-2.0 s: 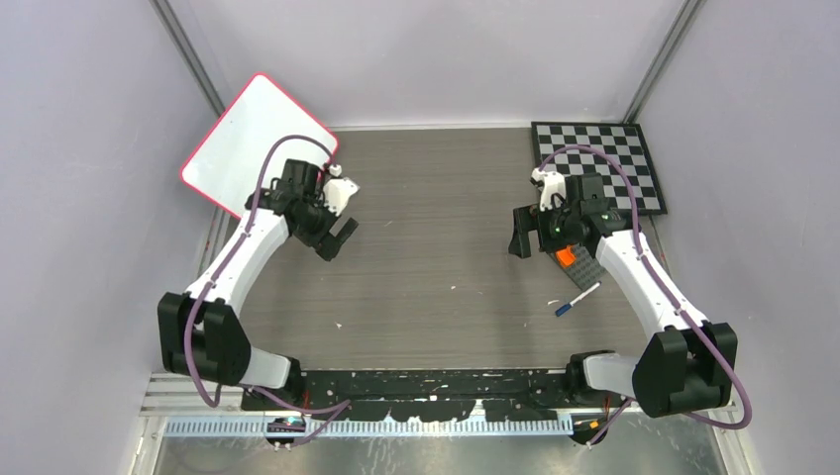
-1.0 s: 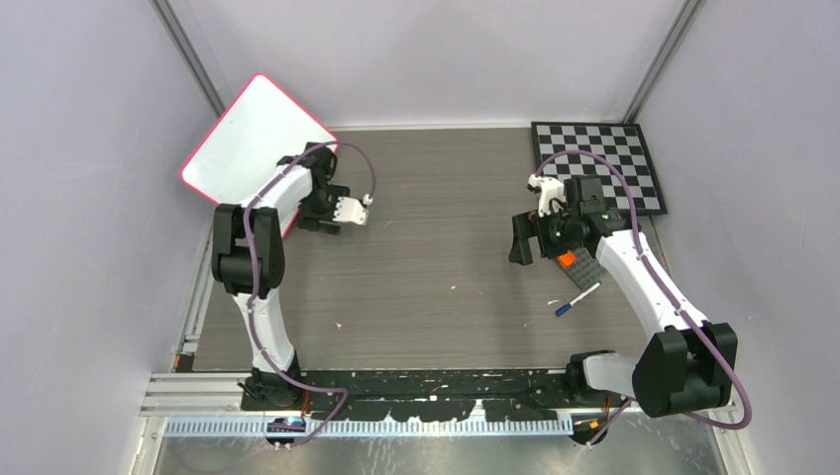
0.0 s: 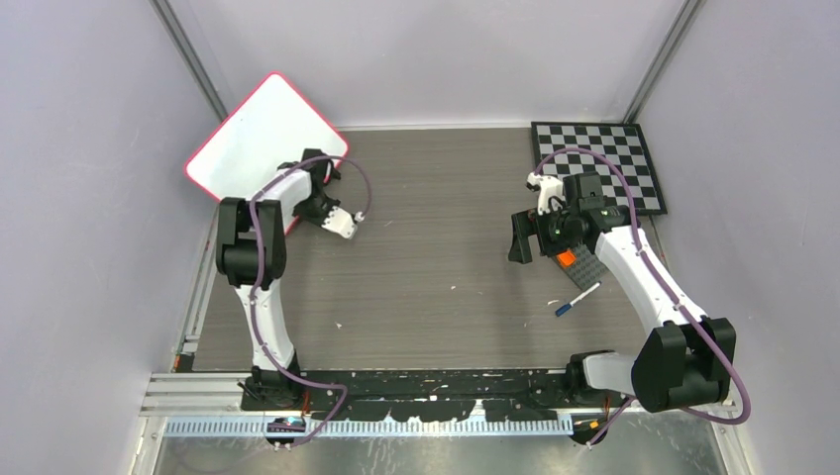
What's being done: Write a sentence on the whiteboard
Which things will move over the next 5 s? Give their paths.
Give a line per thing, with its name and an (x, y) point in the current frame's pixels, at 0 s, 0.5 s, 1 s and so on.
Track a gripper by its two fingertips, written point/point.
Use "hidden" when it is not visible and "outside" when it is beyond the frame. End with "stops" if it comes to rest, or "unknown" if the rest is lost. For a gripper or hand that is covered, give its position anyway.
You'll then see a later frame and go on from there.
red-framed whiteboard: (269, 157) (330, 177) (381, 212) (393, 242) stops
white marker pen: (579, 298) (579, 298) (579, 298) (579, 298) (579, 298) (579, 298) (579, 298) hidden (584, 302) (546, 253) (501, 260)
blue marker cap: (563, 310) (563, 310) (563, 310) (563, 310) (563, 310) (563, 310) (563, 310) hidden hidden (516, 219) (501, 219)
robot's left gripper: (311, 215)/(309, 218) (357, 242)/(354, 245) (399, 283)/(395, 286) (407, 315)/(402, 318) (417, 312)/(396, 328) (441, 311)/(419, 341) (433, 244)/(437, 286) (412, 198)/(433, 232) (399, 182)/(429, 207) (378, 155)/(411, 173) (429, 198)/(431, 239)
robot's right gripper: (511, 258)/(541, 248) (514, 254)/(546, 244) (532, 245)/(567, 238) (544, 261)/(581, 252) (556, 288)/(588, 268) (572, 309)/(588, 278) (574, 312)/(577, 291) (571, 313)/(569, 297) (568, 303)/(567, 302) (536, 237)/(536, 236) (484, 244)/(484, 244)

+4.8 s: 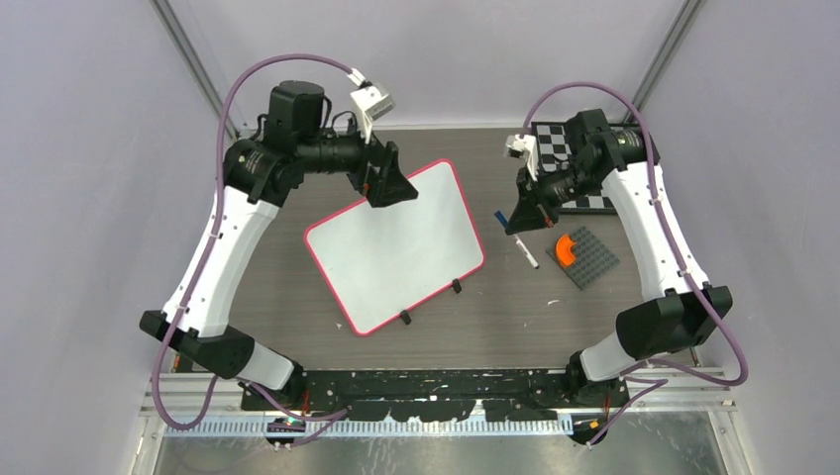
white marker pen: (518, 241) (479, 284) (478, 296) (478, 286) (464, 244) (459, 225) (457, 214) (458, 221) (459, 224) (461, 226) (465, 230)
blue marker cap: (501, 219) hidden hidden hidden (432, 237) (433, 226) (435, 217) (436, 223) stops
robot's left gripper: (398, 164)/(419, 193) (460, 255)/(444, 292) (457, 261)/(445, 283) (451, 272)/(449, 275) (427, 241)/(427, 245) (423, 222)/(424, 226) (432, 225)/(433, 228) (431, 229)/(432, 233) (432, 232)/(432, 236) (432, 219)/(434, 227) (440, 223)/(441, 232)
robot's right gripper: (506, 229)/(507, 229) (463, 266)/(462, 266) (459, 280)/(459, 280) (459, 284)/(459, 284) (470, 238)/(474, 231) (463, 226)/(470, 224) (458, 233)/(462, 232) (462, 251)/(465, 248) (465, 252)/(465, 251) (464, 256)/(464, 255) (464, 261)/(464, 260)

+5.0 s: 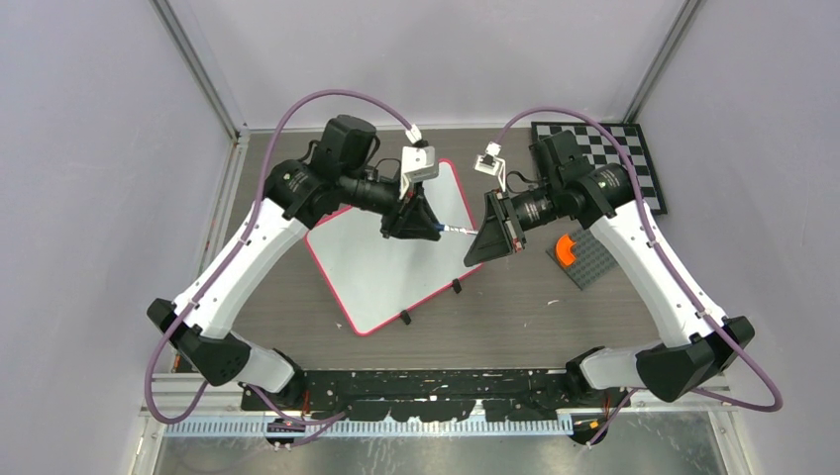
robot's right gripper: (464, 263)/(465, 261) (463, 265)/(465, 259) (463, 261)/(464, 260) (464, 263)/(465, 262) (462, 263)/(466, 257) (460, 242)/(464, 239) (461, 243)/(463, 241) (464, 246)/(465, 245) (465, 247)/(466, 245) (467, 253)/(468, 252) (466, 257)/(469, 252)

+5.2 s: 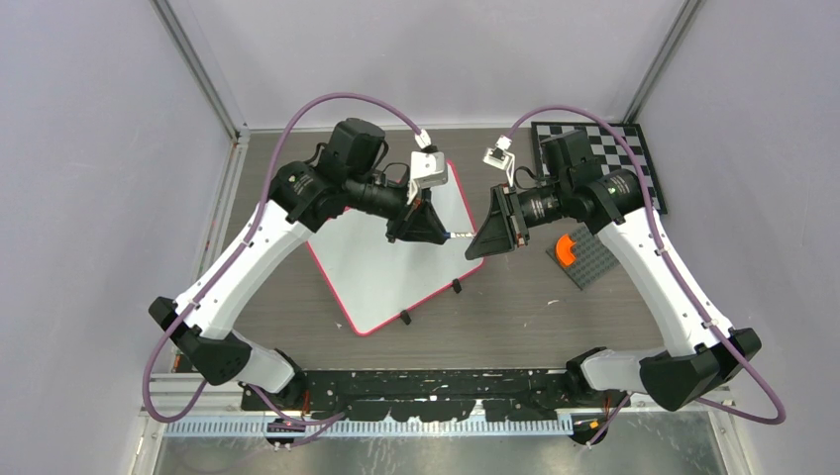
white marker pen: (470, 235) (469, 238) (469, 239) (472, 237) (484, 225) (488, 223) (475, 238) (467, 243) (465, 244) (452, 236) (434, 224)
blue marker cap: (442, 235) (441, 239) (441, 238) (437, 238) (386, 212) (290, 173) (292, 255) (297, 267) (303, 274) stops
robot's left gripper: (444, 234)/(445, 236) (443, 228)/(444, 242) (443, 230)/(443, 244) (442, 239)/(442, 241) (404, 219)/(404, 221) (288, 176)/(290, 177) (297, 255)/(298, 255) (299, 267)/(302, 267) (298, 268)/(306, 269) (285, 242)/(307, 246) (286, 193)/(306, 197)
robot's right gripper: (466, 256)/(468, 253) (466, 255)/(467, 254) (466, 258)/(466, 257) (469, 256)/(470, 255) (497, 244)/(497, 242) (493, 239)/(494, 238) (479, 256)/(481, 254) (472, 259)/(474, 257) (469, 260)/(471, 257) (464, 253)/(466, 250) (435, 236)/(437, 234)

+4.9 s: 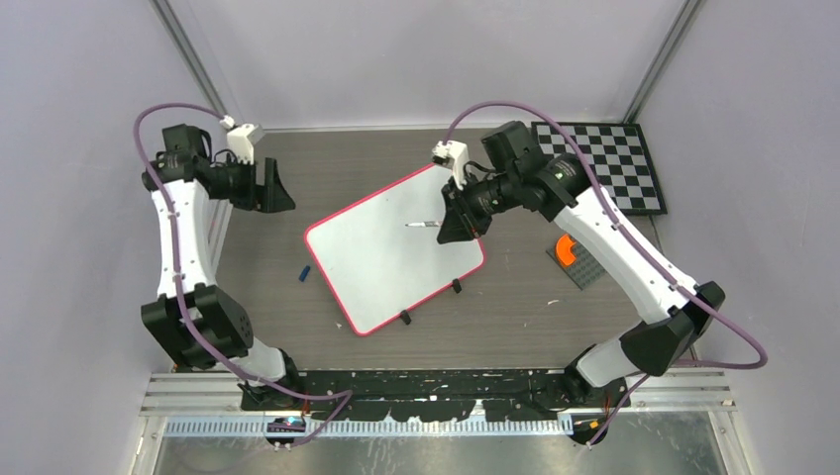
red-framed whiteboard: (396, 247) (396, 247) (396, 247) (421, 250) (438, 254) stops
white marker pen: (434, 224) (434, 222) (438, 226) (446, 237) (450, 242) (442, 241) (423, 237) (403, 238) (391, 241) stops
robot's left gripper: (272, 199)/(296, 204) (329, 205)/(341, 206) (354, 214)/(357, 215) (383, 220)/(384, 221) (414, 222)/(414, 222) (367, 217)/(376, 220) (360, 224)/(368, 226) stops
robot's right gripper: (440, 238)/(442, 235) (437, 236)/(439, 232) (445, 240)/(447, 237) (454, 251)/(456, 248) (460, 260)/(461, 257) (448, 256)/(450, 253) (427, 253)/(429, 249) (409, 250)/(412, 246) (398, 253)/(400, 249) stops

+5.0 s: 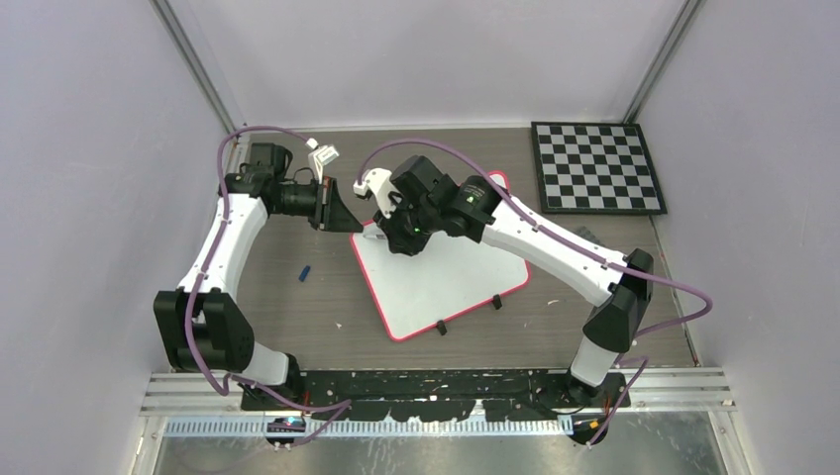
white marker pen: (389, 237) (392, 248) (395, 255) (390, 237) (390, 235) (396, 235) (399, 243) (395, 246) (397, 250) (405, 249) (405, 242)
robot's right gripper: (393, 249)/(395, 245) (397, 258)/(399, 254) (398, 265)/(401, 262) (393, 249)/(396, 245) (396, 246)/(398, 242) (402, 246)/(404, 242) (403, 252)/(406, 249) (398, 257)/(400, 253) (402, 260)/(404, 256) (411, 263)/(413, 259) (408, 253)/(411, 249)

